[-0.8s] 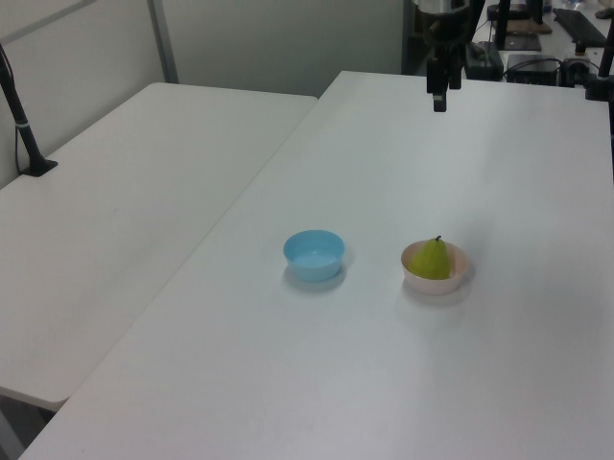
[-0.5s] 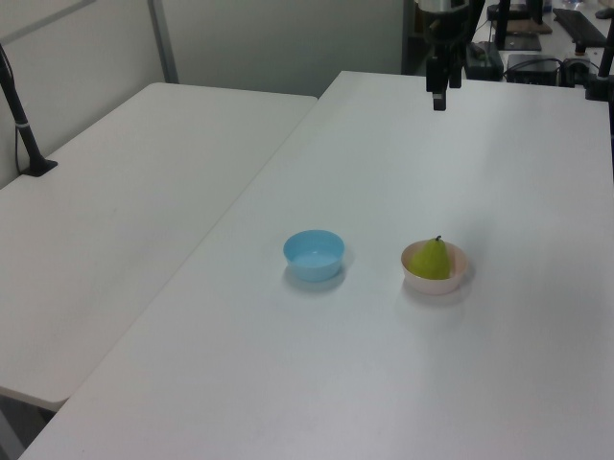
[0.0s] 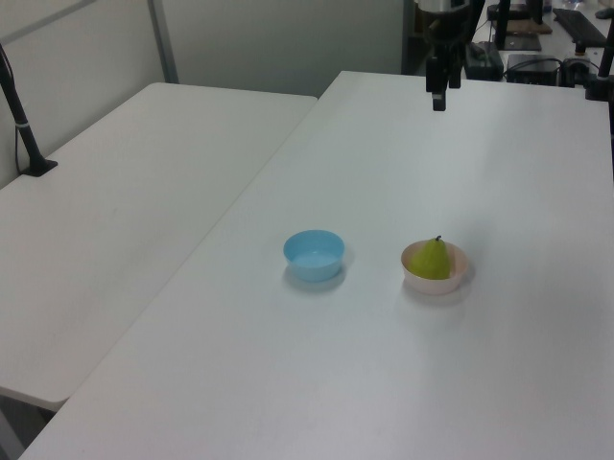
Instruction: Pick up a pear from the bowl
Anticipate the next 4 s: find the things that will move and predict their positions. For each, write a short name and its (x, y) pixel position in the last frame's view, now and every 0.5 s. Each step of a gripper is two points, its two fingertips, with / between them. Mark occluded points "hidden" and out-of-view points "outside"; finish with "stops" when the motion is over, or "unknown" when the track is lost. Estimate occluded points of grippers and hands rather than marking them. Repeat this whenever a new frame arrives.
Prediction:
green pear: (431, 262) (431, 262) (431, 262) (431, 262) (429, 260) (425, 214) (429, 166) (426, 176) (419, 200)
gripper: (454, 90)/(440, 111) (438, 128)/(433, 154) (428, 196)/(429, 227) (423, 242)/(427, 274) (430, 251)/(434, 275) (425, 214)/(428, 237) (431, 155)/(429, 173) (431, 168)/(428, 185) (424, 191)/(423, 213)

